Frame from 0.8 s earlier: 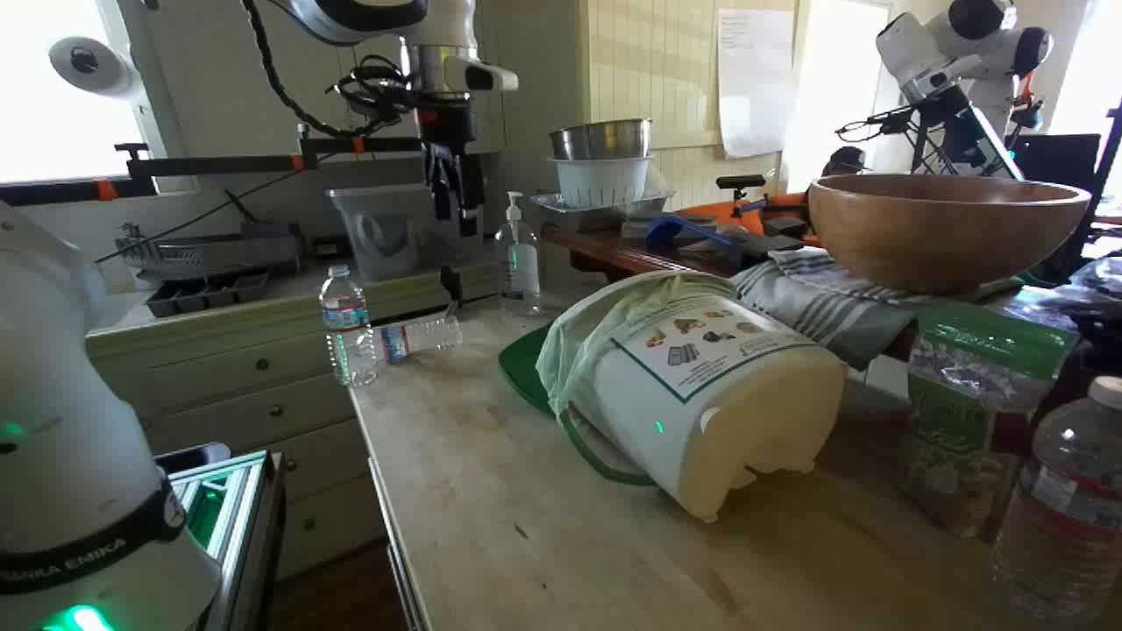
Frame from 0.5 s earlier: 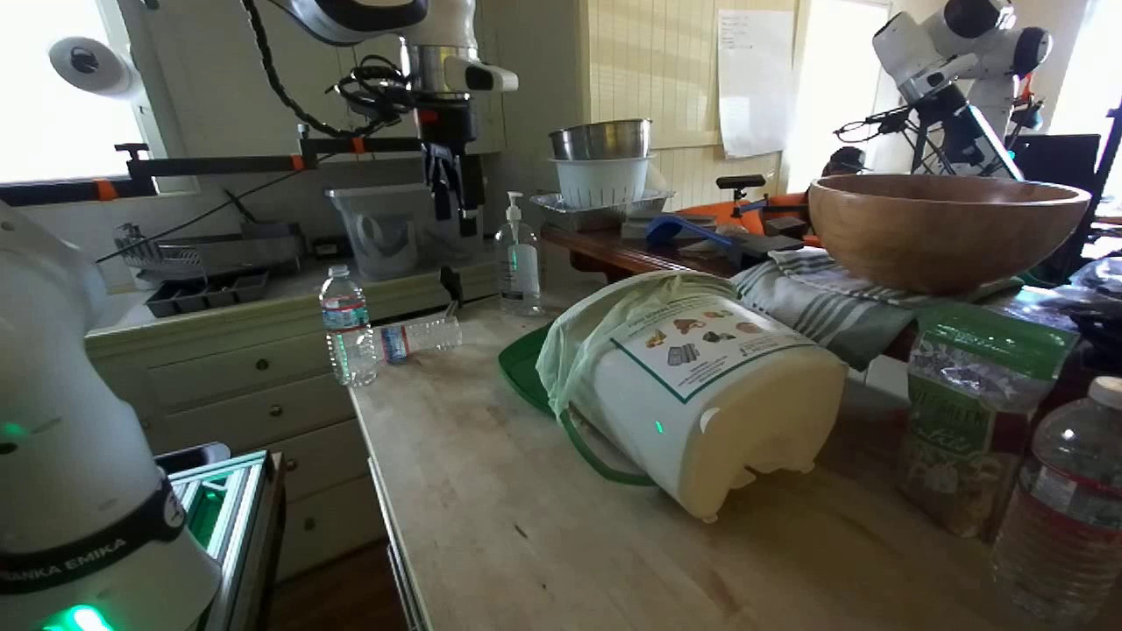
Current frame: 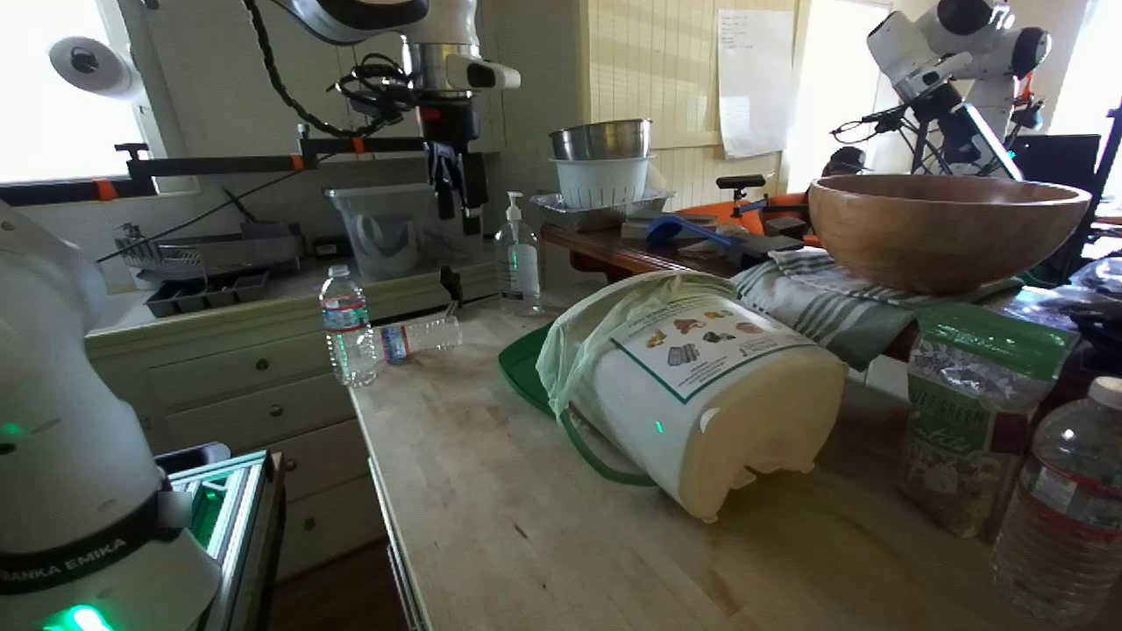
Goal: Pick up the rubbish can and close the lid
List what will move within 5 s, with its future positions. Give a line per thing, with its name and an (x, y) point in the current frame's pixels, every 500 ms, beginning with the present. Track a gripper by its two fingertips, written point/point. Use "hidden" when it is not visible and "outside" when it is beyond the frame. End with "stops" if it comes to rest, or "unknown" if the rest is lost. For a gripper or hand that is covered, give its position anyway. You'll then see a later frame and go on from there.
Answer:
white rubbish can: (687, 391) (687, 391) (687, 391) (687, 391) (688, 391) (688, 390) (689, 389) (672, 372) (647, 347) (628, 326) (621, 327)
green rubbish can lid: (564, 365) (564, 365) (564, 365) (564, 365) (562, 364) (558, 364) (554, 363) (538, 326) (525, 276) (524, 224) (547, 191)
gripper: (473, 234)/(449, 220) (512, 221)/(486, 214) (556, 222)/(529, 233) (615, 237)/(583, 264) (638, 259)/(604, 290) (646, 282)/(611, 310) (645, 307)/(628, 319) (647, 298)/(638, 302) (637, 283)/(629, 284) (625, 279)/(618, 276) (608, 305)/(603, 298)

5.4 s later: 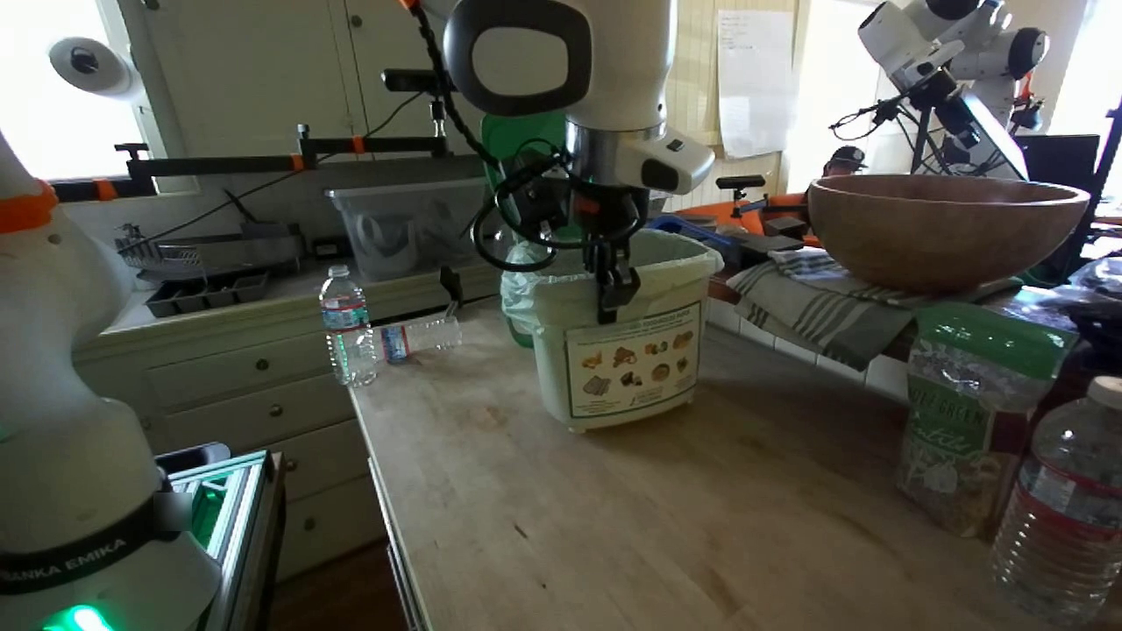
green rubbish can lid: (570, 168) (581, 161) (584, 159) (584, 158) (584, 158) (584, 158) (584, 158) (585, 158) (597, 188) (619, 272) (619, 272)
gripper: (606, 323)/(601, 314) (609, 343)/(598, 323) (619, 321)/(590, 285) (612, 244)/(579, 223) (563, 140)/(539, 139) (540, 66)/(523, 76) (570, 67)/(543, 75) (586, 99)/(553, 95) (600, 104)/(572, 111) (584, 126)/(568, 140) (582, 111)/(564, 124)

